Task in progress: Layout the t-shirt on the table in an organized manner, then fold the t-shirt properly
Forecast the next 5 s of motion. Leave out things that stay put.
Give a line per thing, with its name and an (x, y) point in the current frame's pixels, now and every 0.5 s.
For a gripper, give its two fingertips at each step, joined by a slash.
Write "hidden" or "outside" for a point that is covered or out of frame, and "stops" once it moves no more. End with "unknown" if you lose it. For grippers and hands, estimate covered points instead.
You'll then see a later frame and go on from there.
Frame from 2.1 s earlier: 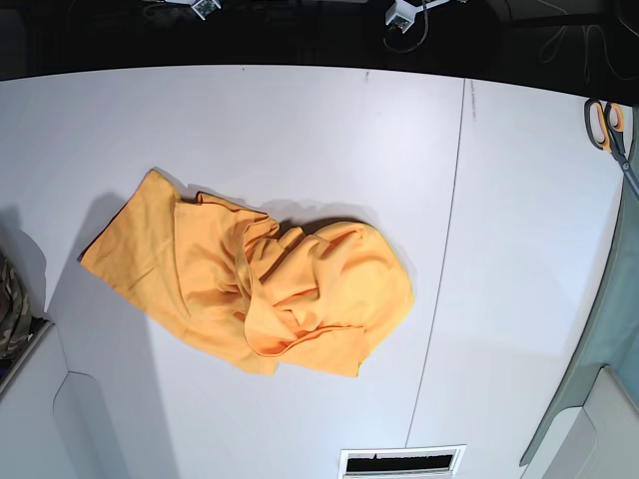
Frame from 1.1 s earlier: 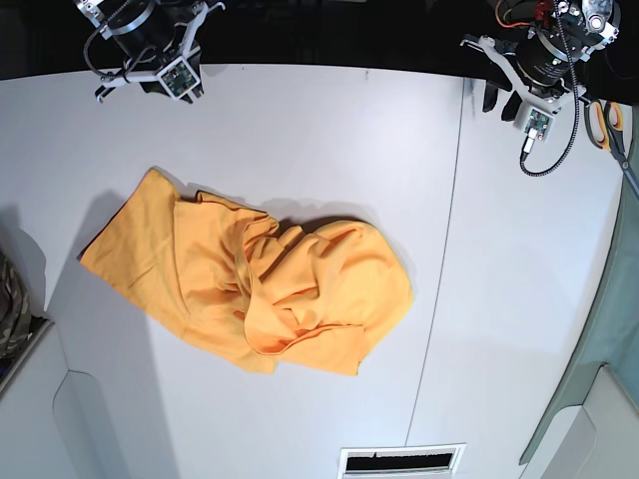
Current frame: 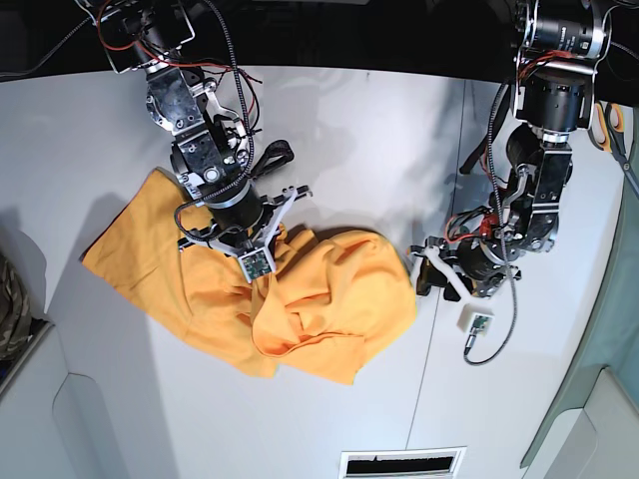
orange t-shirt: (254, 282) (243, 282) (225, 294) (220, 292) (218, 265) (220, 251) (220, 251) (220, 251) (220, 251) (236, 250) (261, 249)
robot's left gripper: (440, 298)/(412, 292) (391, 301)/(372, 298) (446, 332)/(444, 332) (439, 297)/(437, 296) (405, 226)/(403, 225) (406, 199)/(388, 184) (405, 205)/(387, 190) (404, 205)/(385, 190) (404, 205)/(385, 190) (385, 185)/(384, 184) (309, 98)/(308, 96)
robot's right gripper: (272, 264)/(270, 265) (262, 260)/(260, 261) (190, 278)/(188, 279) (139, 288)/(137, 288) (167, 204)/(149, 207) (191, 182)/(160, 187) (208, 210)/(178, 217) (237, 200)/(209, 210) (218, 198)/(189, 205) (202, 242)/(201, 242) (354, 405)/(353, 406)

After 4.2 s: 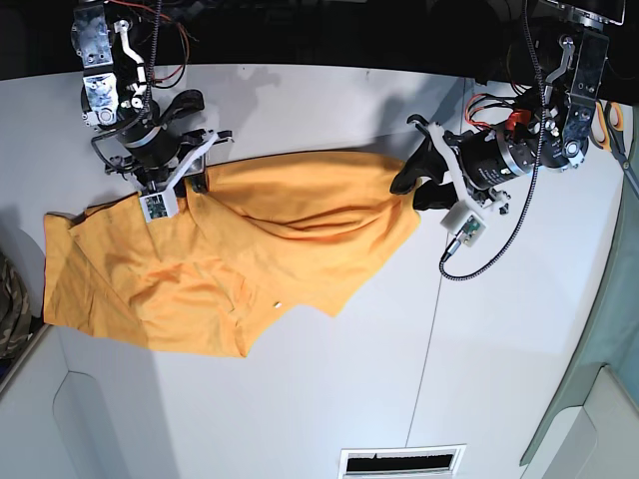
orange t-shirt: (220, 251) (244, 250) (269, 248) (294, 246) (293, 247) (292, 247) (292, 247) (283, 232) (262, 200) (247, 173) (253, 176)
robot's left gripper: (403, 205)/(385, 190) (375, 162)/(374, 160) (287, 95)/(286, 93) (292, 107)/(281, 92) (393, 194)/(373, 180) (412, 293)/(383, 279) (359, 312)/(331, 300) (345, 295)/(342, 294) (243, 261)/(241, 259) (211, 200)/(196, 175) (261, 235)/(241, 214)
robot's right gripper: (212, 195)/(198, 198) (214, 319)/(212, 319) (449, 354)/(448, 355) (327, 369)/(288, 383) (143, 314)/(112, 306) (150, 281)/(120, 274) (158, 260)/(129, 254) (158, 260)/(129, 253) (158, 259)/(129, 253) (169, 265)/(139, 259) (163, 275)/(131, 274)

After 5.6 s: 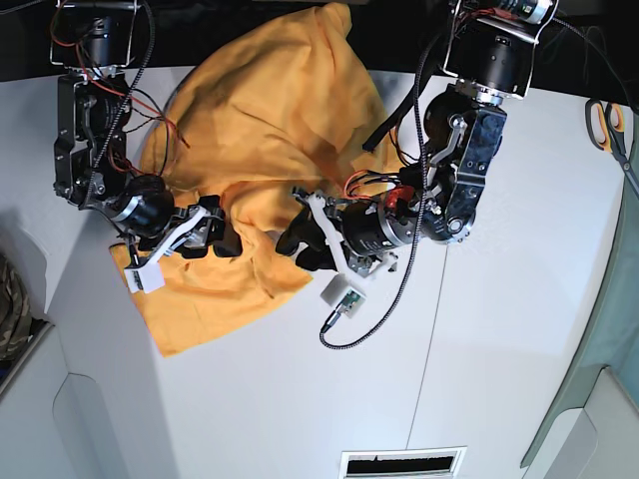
orange t-shirt: (252, 177) (252, 175) (250, 175) (249, 175) (249, 176) (249, 176) (246, 173) (233, 169) (233, 170) (229, 171) (229, 179)
robot's left gripper: (293, 263)/(271, 248) (293, 286)/(271, 277) (271, 280)/(270, 280) (270, 295)/(249, 279) (259, 295)/(238, 267) (255, 274)/(246, 261) (283, 295)/(282, 293) (372, 320)/(371, 319) (322, 301)/(314, 291) (257, 218)/(242, 191) (251, 152)/(246, 143)
robot's right gripper: (239, 258)/(210, 259) (241, 220)/(225, 221) (235, 214)/(232, 214) (230, 215)/(228, 216) (231, 215)/(229, 215) (231, 215)/(229, 215) (220, 227)/(218, 227) (161, 242)/(159, 242) (181, 254)/(159, 255) (195, 303)/(173, 299) (231, 291)/(227, 291)

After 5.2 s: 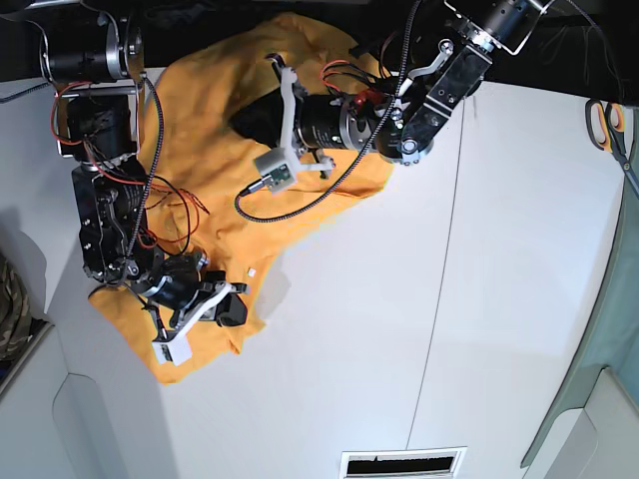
orange t-shirt: (230, 185) (232, 226) (235, 267) (229, 262) (225, 257) (226, 258) (232, 260) (241, 261) (219, 289) (166, 267) (152, 253)
robot's left gripper: (230, 125)/(226, 116) (230, 108)/(225, 99) (318, 173)/(306, 160) (314, 199)/(302, 186) (304, 236)/(282, 214) (240, 234)/(217, 207) (289, 214)/(267, 189) (334, 246)/(308, 230) (388, 239)/(362, 225) (380, 232)/(354, 218) (370, 233)/(344, 220)
robot's right gripper: (243, 325)/(242, 325) (222, 446)/(221, 446) (151, 397)/(150, 397) (143, 218)/(128, 216) (104, 228)/(85, 221) (176, 261)/(155, 257) (195, 257)/(194, 257) (193, 333)/(192, 333) outside (19, 284)/(18, 284) (74, 197)/(62, 189)

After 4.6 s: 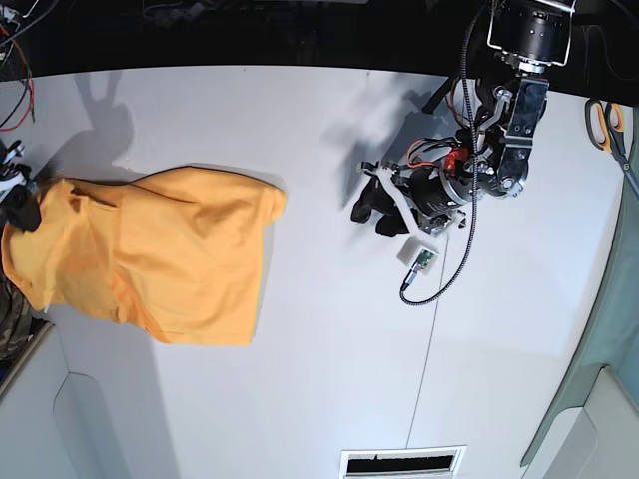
orange t-shirt: (152, 253) (152, 253) (152, 253) (152, 254) (155, 257) (160, 259) (167, 287) (167, 290) (166, 284) (168, 285) (171, 286)
robot's left gripper: (373, 232)/(347, 219) (370, 239)/(343, 226) (342, 275)/(316, 262) (300, 245)/(274, 227) (304, 219)/(281, 202) (211, 180)/(209, 178) (270, 264)/(268, 263) (274, 251)/(267, 246) (222, 263)/(196, 248) (248, 273)/(221, 267) (217, 252)/(191, 240)
robot's right gripper: (35, 240)/(34, 239) (73, 212)/(60, 205) (108, 223)/(84, 223) (124, 237)/(100, 236) (114, 286)/(113, 286) (137, 303)/(136, 303) (152, 238)/(151, 238) (139, 228)/(124, 235) (95, 265)/(72, 266) (69, 252)/(43, 241) (116, 247)/(93, 236)

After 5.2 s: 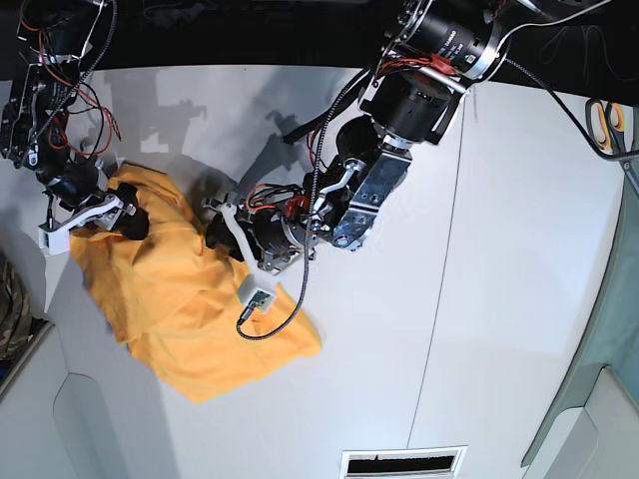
orange t-shirt: (182, 289) (182, 287) (186, 294) (279, 300) (296, 303) (285, 298) (272, 286) (260, 271) (250, 249) (265, 235) (281, 235)
robot's left gripper: (221, 256)/(196, 244) (197, 271)/(196, 269) (218, 336)/(216, 335) (352, 386)/(350, 385) (337, 386)/(335, 384) (322, 355)/(320, 353) (389, 369)/(387, 368) (473, 380)/(471, 379) (440, 349)/(438, 346) (466, 349)/(465, 348) (476, 290)/(475, 290)
robot's right gripper: (144, 241)/(122, 231) (163, 222)/(142, 212) (125, 222)/(102, 212) (114, 228)/(95, 217) (196, 234)/(171, 229) (234, 279)/(204, 277) (175, 272)/(173, 272) (34, 328)/(33, 328) outside (81, 372)/(79, 372) (182, 327)/(150, 323)

